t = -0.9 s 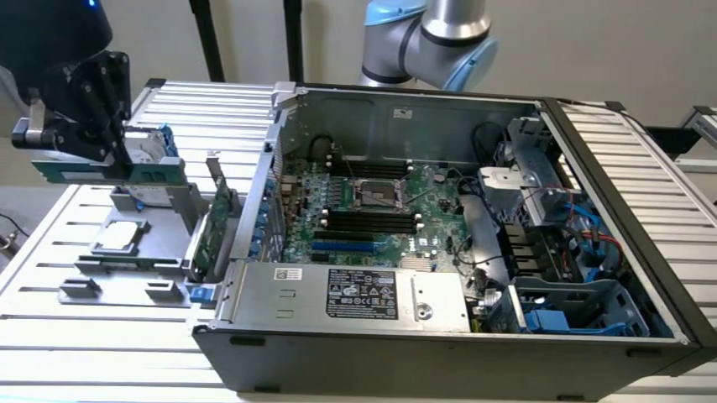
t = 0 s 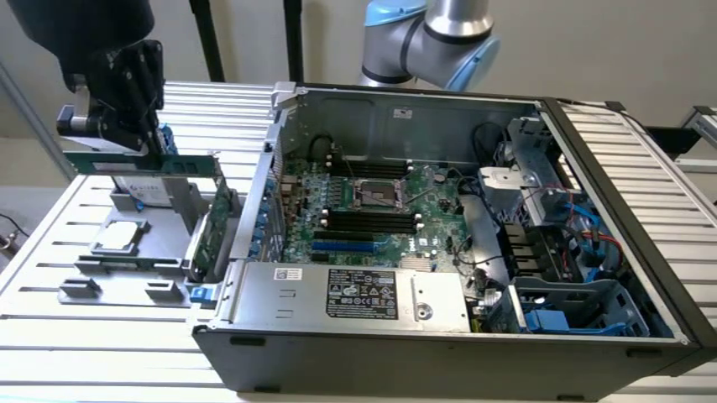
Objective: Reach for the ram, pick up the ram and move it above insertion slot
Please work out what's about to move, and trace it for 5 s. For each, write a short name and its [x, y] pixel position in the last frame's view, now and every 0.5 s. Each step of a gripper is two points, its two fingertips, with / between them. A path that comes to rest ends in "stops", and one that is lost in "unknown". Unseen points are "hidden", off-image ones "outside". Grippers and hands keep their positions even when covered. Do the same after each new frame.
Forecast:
green RAM stick: [142, 166] [157, 160] [173, 153] [188, 147] [203, 141] [217, 139] [230, 138] [245, 137] [261, 137] [275, 137] [289, 136]
gripper: [158, 163]/[157, 166] [177, 159]/[176, 161] [191, 151]/[190, 154] [203, 144]/[203, 147] [216, 139]/[216, 142] [231, 137]/[231, 139] [246, 136]/[246, 138] [260, 136]/[260, 138] [275, 135]/[274, 137] [289, 135]/[289, 137] [304, 135]/[304, 138]

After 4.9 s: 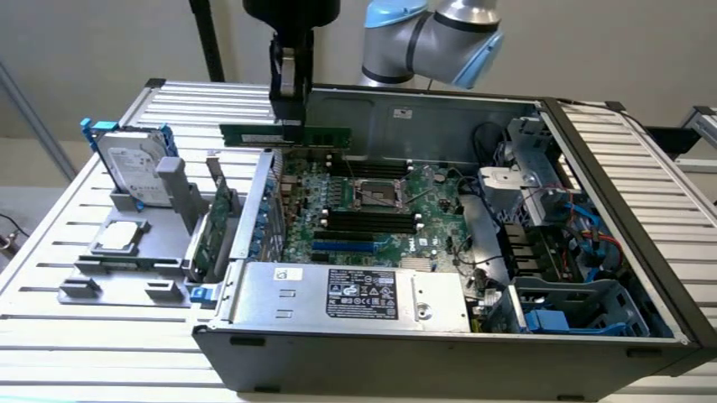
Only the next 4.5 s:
green RAM stick: [286, 137] [302, 136] [318, 135] [333, 131] [345, 125] [356, 119] [364, 113] [371, 109] [375, 109] [378, 109]
gripper: [301, 135]/[301, 137] [316, 135]/[316, 138] [333, 134]/[333, 136] [347, 130]/[347, 132] [359, 125]/[359, 127] [369, 119]/[369, 121] [377, 113]/[378, 115] [383, 109]/[383, 111] [387, 108]/[387, 110] [392, 109]/[392, 111]

